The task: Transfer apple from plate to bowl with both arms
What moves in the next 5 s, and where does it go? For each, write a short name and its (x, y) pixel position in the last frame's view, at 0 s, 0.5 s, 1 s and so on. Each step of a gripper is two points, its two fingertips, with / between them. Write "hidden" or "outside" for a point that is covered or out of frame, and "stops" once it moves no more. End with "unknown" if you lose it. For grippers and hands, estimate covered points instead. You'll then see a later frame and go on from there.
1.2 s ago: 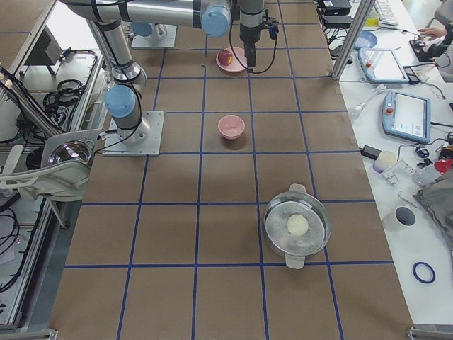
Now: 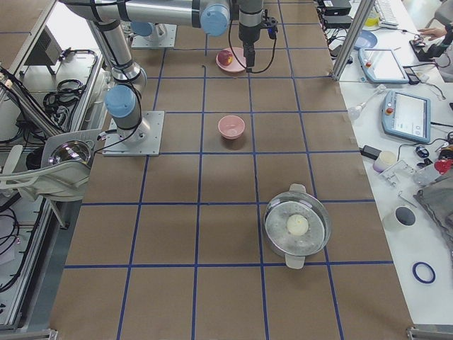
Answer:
small pink bowl: (231, 127) (231, 127) (231, 127) (231, 127) (231, 127) (231, 127) (231, 127) (232, 126) (238, 114) (242, 108) hidden
right gripper: (248, 72)/(251, 67) (248, 73)/(251, 68) (248, 74)/(251, 69) (248, 82)/(251, 77) (248, 111)/(251, 106) (246, 133)/(250, 128) (240, 137)/(243, 132) (235, 139)/(238, 135) (241, 128)/(243, 125) (242, 116)/(244, 114) (237, 103)/(239, 101)

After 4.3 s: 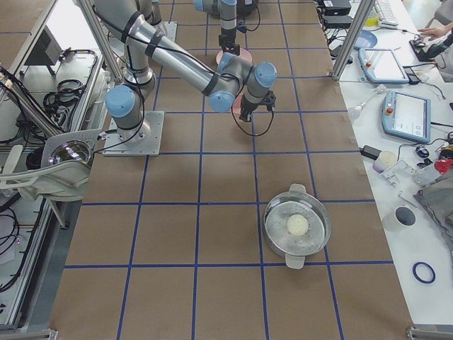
red apple: (229, 52) hidden hidden hidden hidden hidden (229, 82) stops
small pink bowl: (242, 108) hidden hidden (229, 85) stops
left gripper: (223, 51)/(235, 55) (228, 47)/(241, 51) (233, 43)/(247, 48) (232, 48)/(246, 52) (229, 59)/(242, 62) (225, 71)/(238, 75) (223, 77)/(236, 81) outside outside outside outside
right gripper: (244, 121)/(246, 119) (239, 109)/(241, 107) (233, 96)/(235, 94) (238, 95)/(240, 92) (243, 97)/(245, 93) (246, 99)/(249, 94) (248, 94)/(251, 89) (248, 81)/(251, 76) (248, 72)/(250, 67) (247, 66)/(249, 61) (246, 60)/(248, 55)

